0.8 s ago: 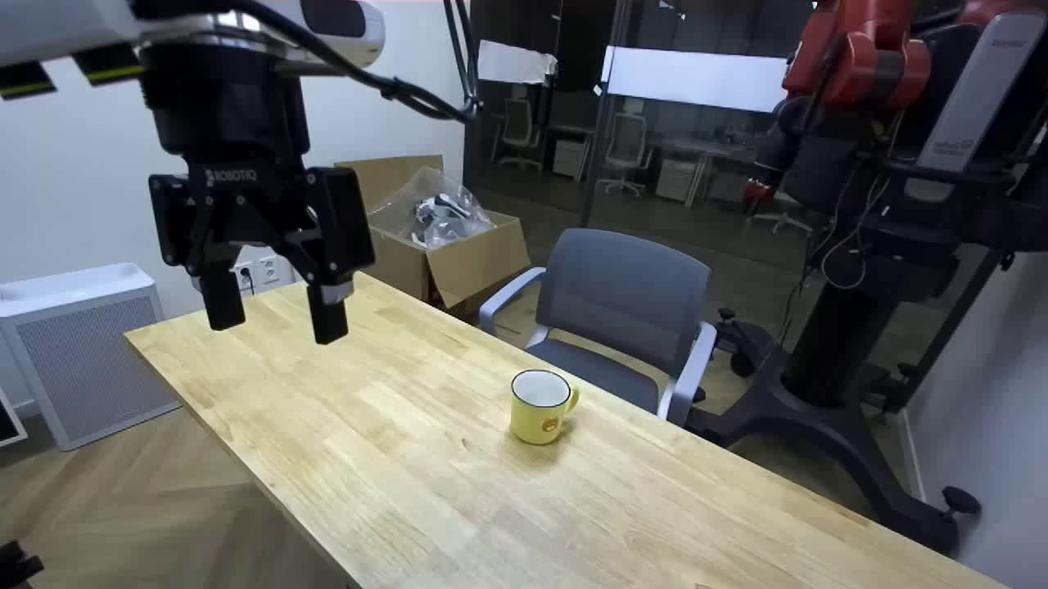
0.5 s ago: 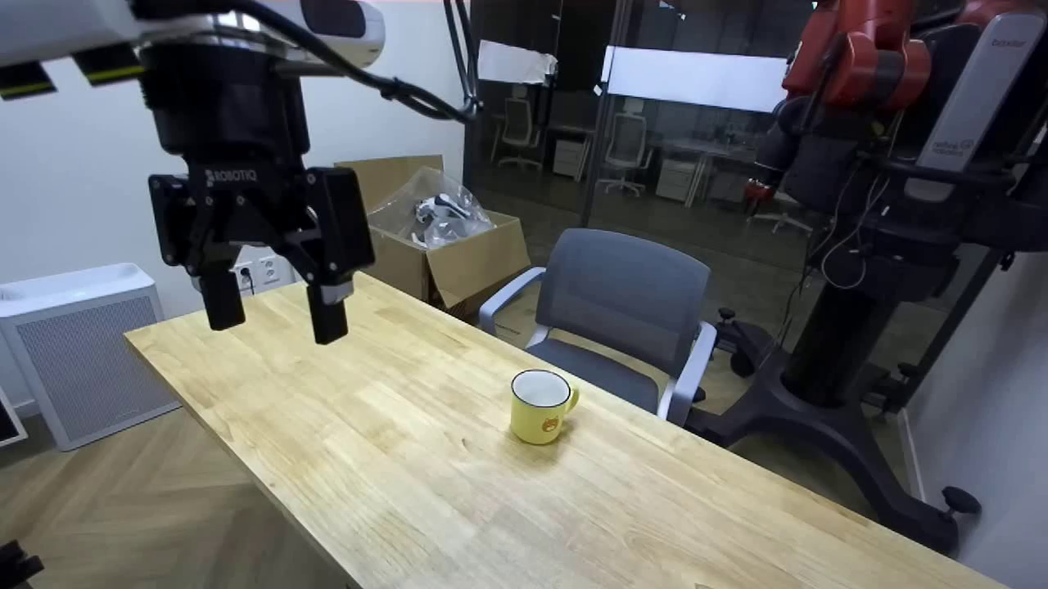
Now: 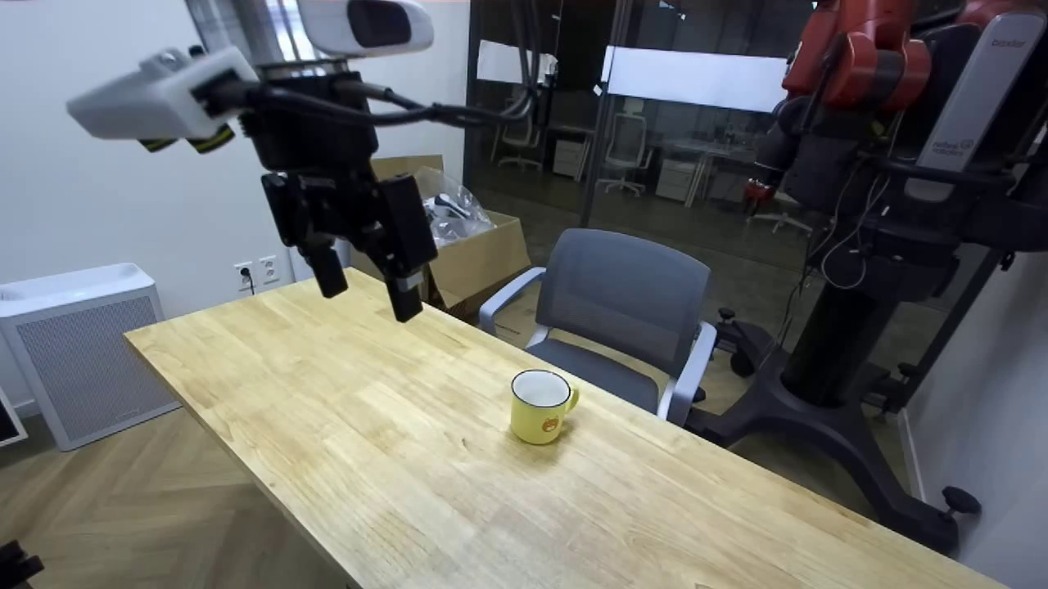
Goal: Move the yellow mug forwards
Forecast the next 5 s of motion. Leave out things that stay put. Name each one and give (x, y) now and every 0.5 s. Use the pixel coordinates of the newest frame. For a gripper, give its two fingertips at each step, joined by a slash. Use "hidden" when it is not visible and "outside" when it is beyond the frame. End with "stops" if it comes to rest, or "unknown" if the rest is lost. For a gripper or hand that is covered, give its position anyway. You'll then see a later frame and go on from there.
gripper: (409, 310)/(339, 290) (466, 323)/(413, 288) (471, 322)/(422, 285) (481, 344)/(447, 299) (497, 352)/(465, 306) (556, 388)/(526, 341) (565, 400)/(536, 355) (573, 418)/(543, 375) (572, 421)/(542, 382) (566, 429)/(535, 393) (563, 440)/(533, 407)

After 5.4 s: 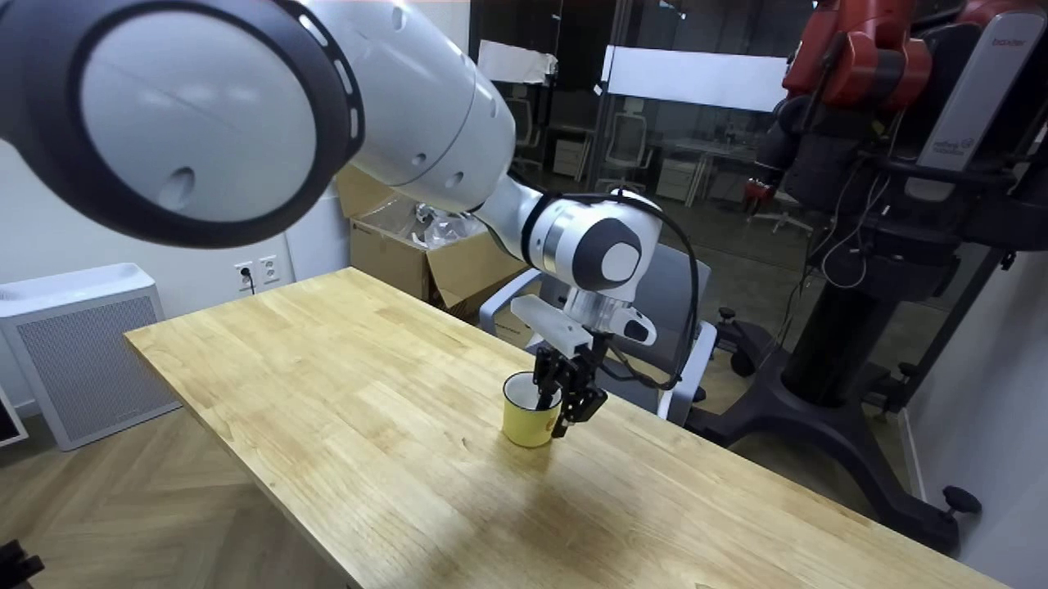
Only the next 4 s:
yellow mug: (532, 409) (529, 413) (507, 413) (482, 412) (461, 413) (418, 422) (375, 433) stops
gripper: (557, 436)/(539, 417) (547, 426)/(542, 422) (529, 426)/(525, 422) (497, 422)/(494, 418) (482, 424)/(478, 420) (430, 434)/(426, 430) (384, 450)/(381, 445) (381, 469)/(372, 450) (399, 465)/(380, 424)

